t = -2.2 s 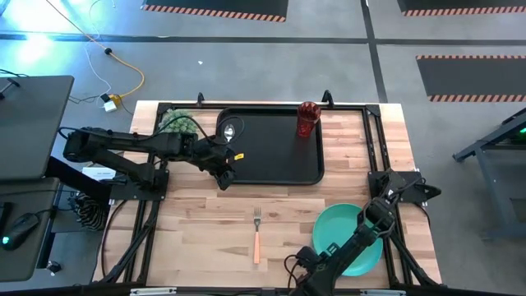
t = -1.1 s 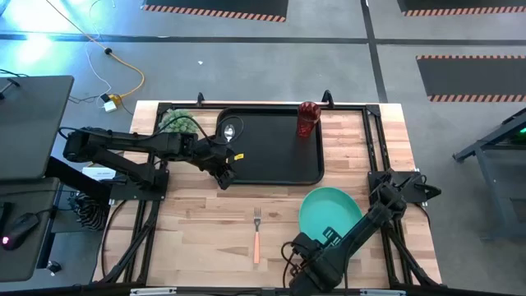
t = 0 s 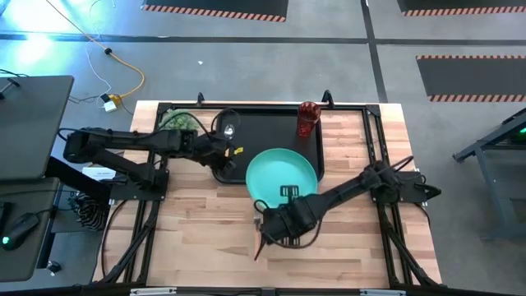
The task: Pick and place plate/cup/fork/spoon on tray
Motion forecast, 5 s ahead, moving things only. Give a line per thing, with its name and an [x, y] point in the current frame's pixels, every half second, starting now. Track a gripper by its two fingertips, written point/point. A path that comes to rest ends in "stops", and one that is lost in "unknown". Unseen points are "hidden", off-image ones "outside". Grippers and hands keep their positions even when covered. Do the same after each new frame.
teal plate: [282, 181] [270, 163] [267, 148] [266, 141] [268, 143] stops
robot's left gripper: [234, 163]/[238, 167] [229, 147]/[234, 150] [218, 129]/[222, 131] [213, 122]/[217, 124] stops
robot's right gripper: [283, 215]/[283, 215] [276, 196]/[276, 196] [266, 176]/[266, 176] [262, 169]/[262, 169] [260, 167]/[260, 167] [262, 168]/[262, 168] [263, 168]/[263, 168] [260, 170]/[261, 169] stops

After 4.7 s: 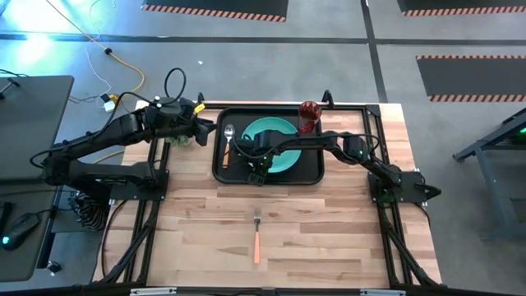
robot's right gripper: [259, 172]/[260, 169] [256, 169]/[258, 165] [266, 149]/[268, 144] [284, 124]/[288, 119] [295, 108]/[299, 103] [302, 113]/[306, 109] [300, 119]/[304, 116] [300, 121]/[304, 118] [300, 122]/[303, 119] [302, 118]/[303, 118] [303, 113]/[303, 113]

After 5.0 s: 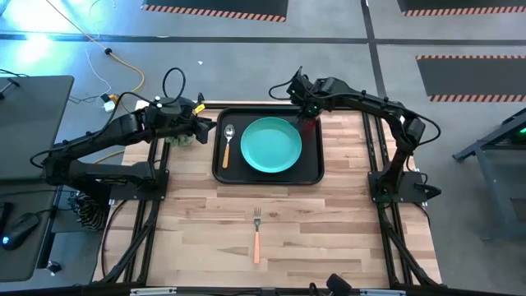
robot's left gripper: [211, 120]/[216, 122] [211, 120]/[216, 122] [211, 120]/[216, 122] [211, 120]/[216, 122] [211, 120]/[216, 122] [211, 120]/[216, 122] [211, 119]/[215, 122] [208, 115]/[214, 119] [220, 127]/[225, 131] [236, 146]/[238, 148] [252, 163]/[254, 164]
robot's right gripper: [303, 113]/[303, 113] [303, 115]/[303, 115] [304, 115]/[304, 115] [303, 116]/[305, 113] [303, 116]/[305, 113] [302, 116]/[305, 113] [302, 113]/[305, 111] [298, 118]/[301, 116] [292, 124]/[294, 122] [298, 118]/[300, 115] [311, 115]/[313, 112]

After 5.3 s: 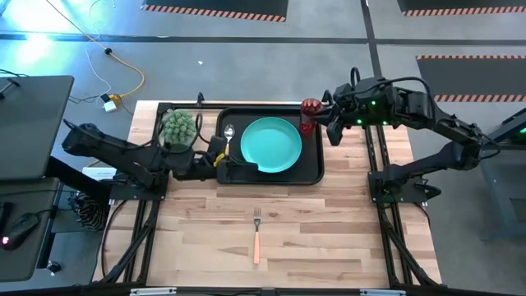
robot's left gripper: [257, 164]/[258, 166] [260, 168]/[266, 170] [267, 199]/[274, 200] [268, 213]/[276, 214] [265, 222]/[270, 223] [264, 231]/[269, 232] [257, 238]/[266, 238] [252, 237]/[262, 237] [251, 236]/[260, 237] [247, 236]/[256, 237] [247, 234]/[249, 235]
robot's right gripper: [312, 118]/[314, 115] [315, 122]/[317, 118] [318, 125]/[320, 121] stops

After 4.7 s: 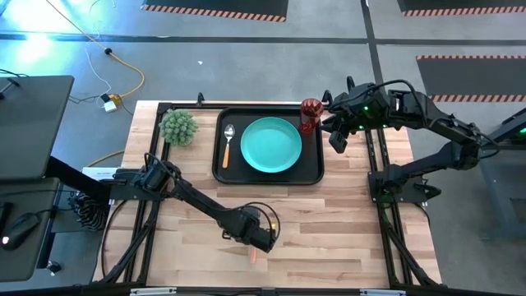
fork with peach handle: [256, 235] [254, 235] [252, 228] hidden [234, 163] [232, 153] [230, 141] [234, 144] stops
robot's left gripper: [247, 235]/[253, 236] [247, 235]/[250, 235] [251, 229]/[253, 230] [252, 207]/[254, 208] [237, 170]/[240, 170] [229, 150]/[231, 150] [228, 143]/[231, 143] [232, 146]/[234, 146] stops

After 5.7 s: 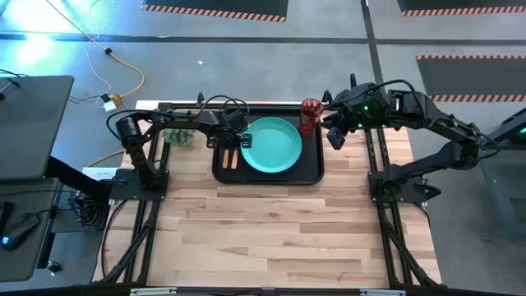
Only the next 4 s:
robot's left gripper: [234, 148]/[237, 148] [235, 149]/[238, 149] [234, 146]/[237, 146] [236, 141]/[239, 142] [246, 168]/[247, 172] [232, 175]/[232, 178] [212, 172]/[211, 175] stops
robot's right gripper: [320, 124]/[322, 121] [320, 124]/[322, 121] [320, 124]/[322, 121] [320, 124]/[322, 121] [318, 122]/[320, 119] [311, 125]/[314, 122] [306, 121]/[308, 118] [301, 120]/[303, 116] [336, 117]/[337, 113]

